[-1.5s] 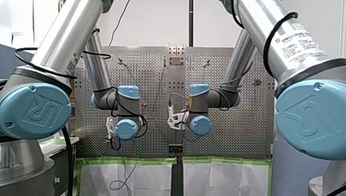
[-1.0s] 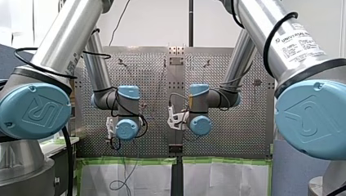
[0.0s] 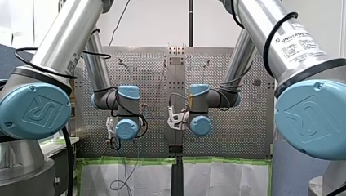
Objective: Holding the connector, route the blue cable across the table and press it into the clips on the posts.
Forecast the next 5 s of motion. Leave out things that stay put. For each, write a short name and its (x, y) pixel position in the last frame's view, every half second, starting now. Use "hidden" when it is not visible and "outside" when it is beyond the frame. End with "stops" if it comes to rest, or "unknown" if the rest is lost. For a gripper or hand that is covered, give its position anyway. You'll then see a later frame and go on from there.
robot's right gripper: (185, 117) (185, 117) (185, 117) (185, 117) (185, 117) (185, 117) (185, 117) (185, 117) (181, 123) (182, 136) (178, 125)

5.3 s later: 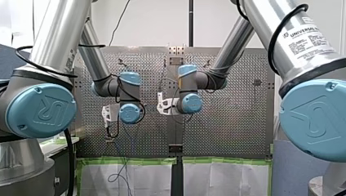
blue cable with connector: (130, 148) (129, 141) (127, 134) (125, 129) (122, 125) (118, 125) (114, 125) (109, 124) stops
robot's left gripper: (133, 107) (128, 91) (125, 82) (124, 71) (121, 68) (115, 69) (110, 67) (104, 66) (108, 64) stops
robot's right gripper: (172, 108) (167, 91) (163, 88) (158, 80) (152, 82) (148, 76) (145, 70) (142, 68) (141, 68) (142, 62) (142, 63)

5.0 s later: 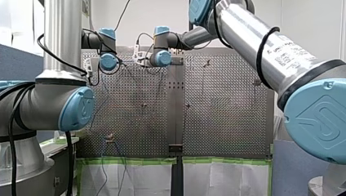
robot's left gripper: (110, 64) (110, 60) (111, 68) (110, 69) (109, 71) (109, 67) (112, 63) (118, 57) (124, 60) (128, 59) (131, 60)
robot's right gripper: (142, 63) (144, 64) (146, 64) (147, 64) (150, 64) stops

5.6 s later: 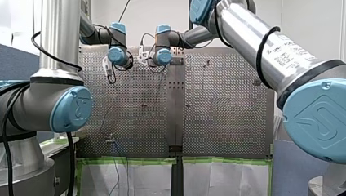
blue cable with connector: (114, 125) (114, 125) (115, 128) (118, 135) (118, 139) (119, 142) (118, 143) (117, 143) (117, 143) (123, 138) (127, 134)
robot's left gripper: (131, 63) (129, 65) (127, 73) (127, 85) (128, 97) (129, 104) (131, 104) (132, 105) (132, 107) (133, 102) (133, 102)
robot's right gripper: (151, 63) (149, 66) (150, 78) (153, 91) (154, 97) (155, 101) (156, 106) (160, 107) (164, 106) (167, 104) (168, 104)

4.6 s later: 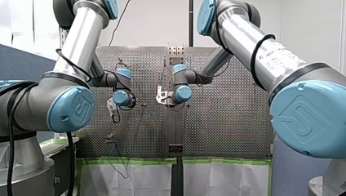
blue cable with connector: (124, 136) (128, 133) (128, 132) (133, 127) (139, 122) (141, 122) stops
robot's left gripper: (133, 102) (133, 103) (131, 108) (132, 108) (139, 99) (150, 99) (153, 100) (152, 106) stops
robot's right gripper: (168, 104) (168, 104) (171, 105) (174, 106) stops

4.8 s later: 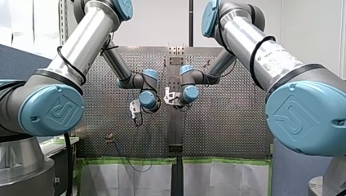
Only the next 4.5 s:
blue cable with connector: (143, 122) (141, 121) (138, 117) (136, 110) (135, 104) (135, 102) (136, 101) (137, 100) stops
robot's left gripper: (155, 106) (155, 105) (153, 97) (155, 81) (154, 63) (154, 67) (154, 63) (154, 63) (155, 67) (153, 64)
robot's right gripper: (176, 106) (175, 106) (177, 90) (179, 80) (181, 62) (179, 65) (180, 60) (182, 60) (184, 63) (188, 63)

